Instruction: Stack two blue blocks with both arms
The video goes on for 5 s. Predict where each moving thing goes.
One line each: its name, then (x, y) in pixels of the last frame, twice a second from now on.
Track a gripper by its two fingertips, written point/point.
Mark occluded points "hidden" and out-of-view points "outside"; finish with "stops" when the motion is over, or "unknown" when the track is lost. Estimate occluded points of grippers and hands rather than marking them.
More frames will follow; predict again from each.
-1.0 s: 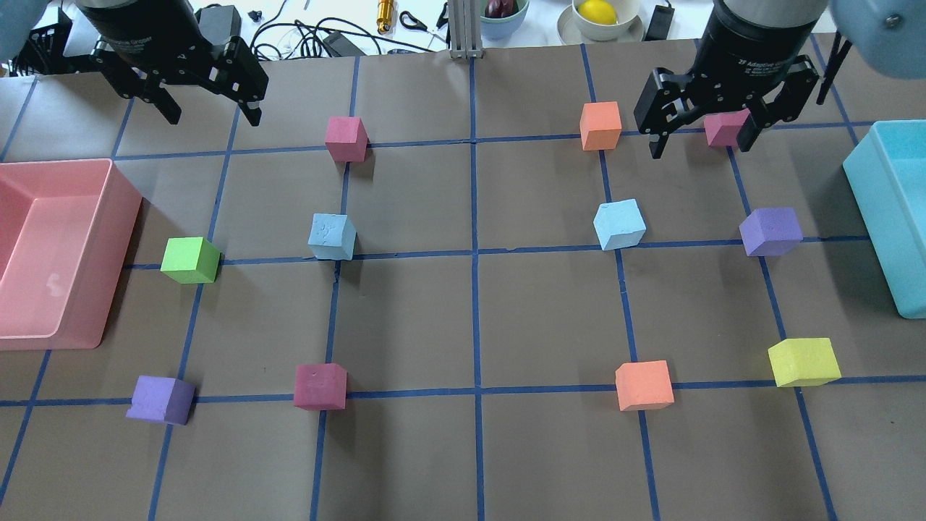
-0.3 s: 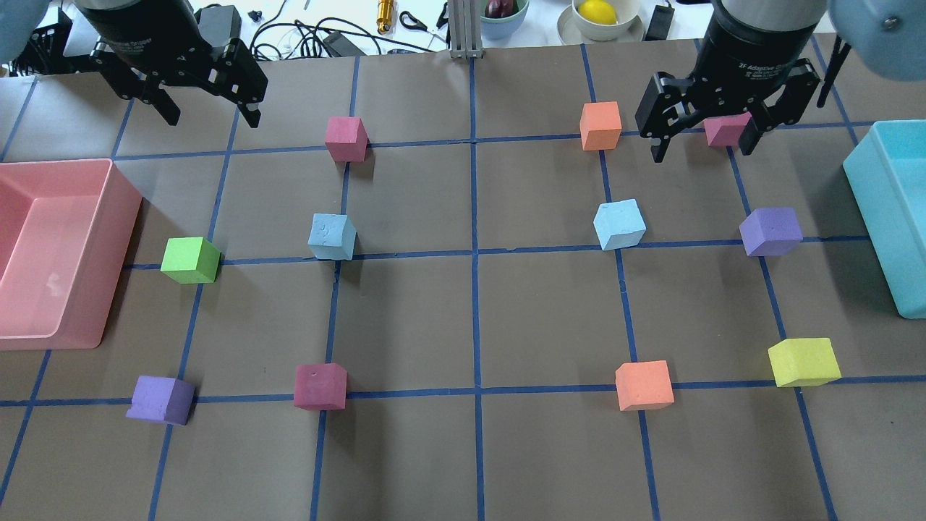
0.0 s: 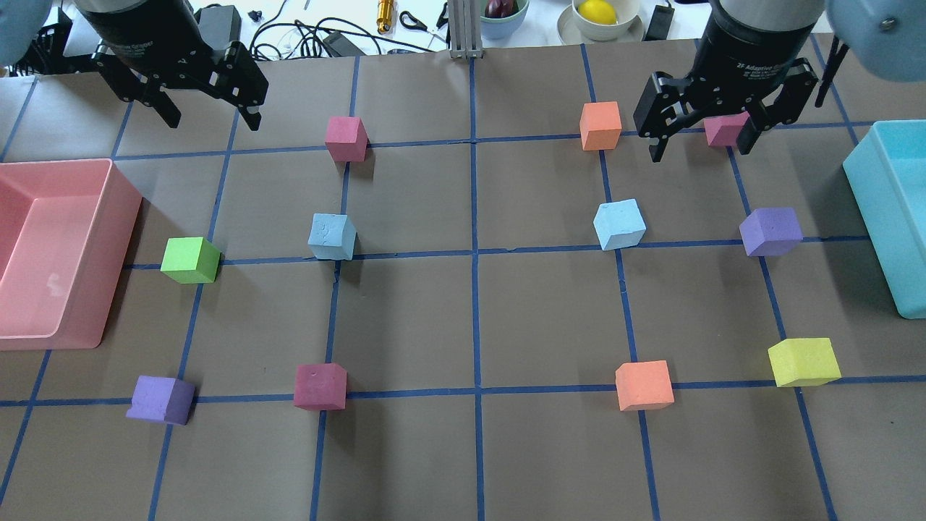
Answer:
light blue block: (331, 237) (331, 237) (331, 237) (331, 237) (331, 237) (331, 237) (331, 237) (331, 237) (334, 239) (330, 218) (331, 203)
light blue block: (619, 224) (619, 224) (619, 224) (619, 224) (619, 224) (621, 226) (619, 202) (587, 164) (528, 148) (485, 163) (473, 171)
robot's left gripper: (181, 124)/(255, 125) (180, 128)/(254, 130) (194, 141)/(265, 141) (252, 181)/(312, 182) (290, 225)/(343, 226) (300, 234)/(351, 235) (307, 233)/(356, 236) (310, 238)/(357, 241) (321, 240)/(348, 241) (317, 219)/(344, 220) (318, 205)/(346, 207)
robot's right gripper: (657, 156)/(737, 149) (643, 166)/(716, 160) (618, 160)/(680, 155) (603, 177)/(656, 169) (600, 208)/(650, 200) (598, 231)/(646, 224) (607, 220)/(637, 216) (579, 166)/(610, 164) (503, 149)/(533, 151) (469, 164)/(498, 168) (461, 171)/(490, 175)

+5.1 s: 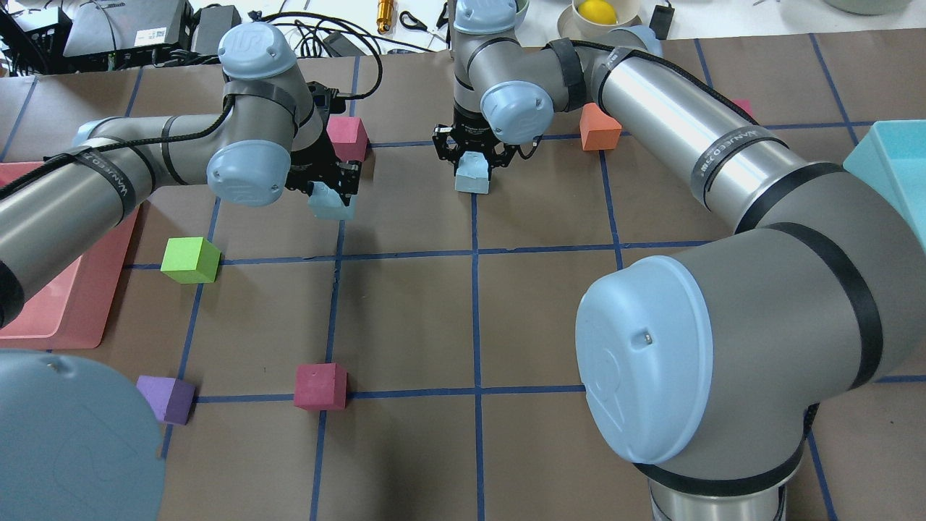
light blue block: (331, 200) (336, 187) (338, 181) (339, 179) (345, 173) (370, 161) (414, 154) (463, 150) (472, 155) stops
robot's left gripper: (319, 201)/(346, 203) (321, 188)/(348, 190) (325, 183)/(352, 184) (325, 182)/(353, 182) (326, 176)/(354, 176) (363, 161)/(391, 160) (423, 152)/(451, 150) (449, 152)/(476, 151) (459, 161)/(487, 160) (444, 147)/(494, 146) (379, 121)/(436, 124)
robot's right gripper: (460, 172)/(489, 176) (460, 176)/(488, 179) (458, 170)/(486, 173) (459, 169)/(491, 173) (460, 154)/(510, 160) (526, 116)/(586, 121) (596, 140)/(666, 140) (612, 189)/(686, 188) (620, 167)/(693, 168) (632, 155)/(707, 157) (639, 157)/(716, 156)

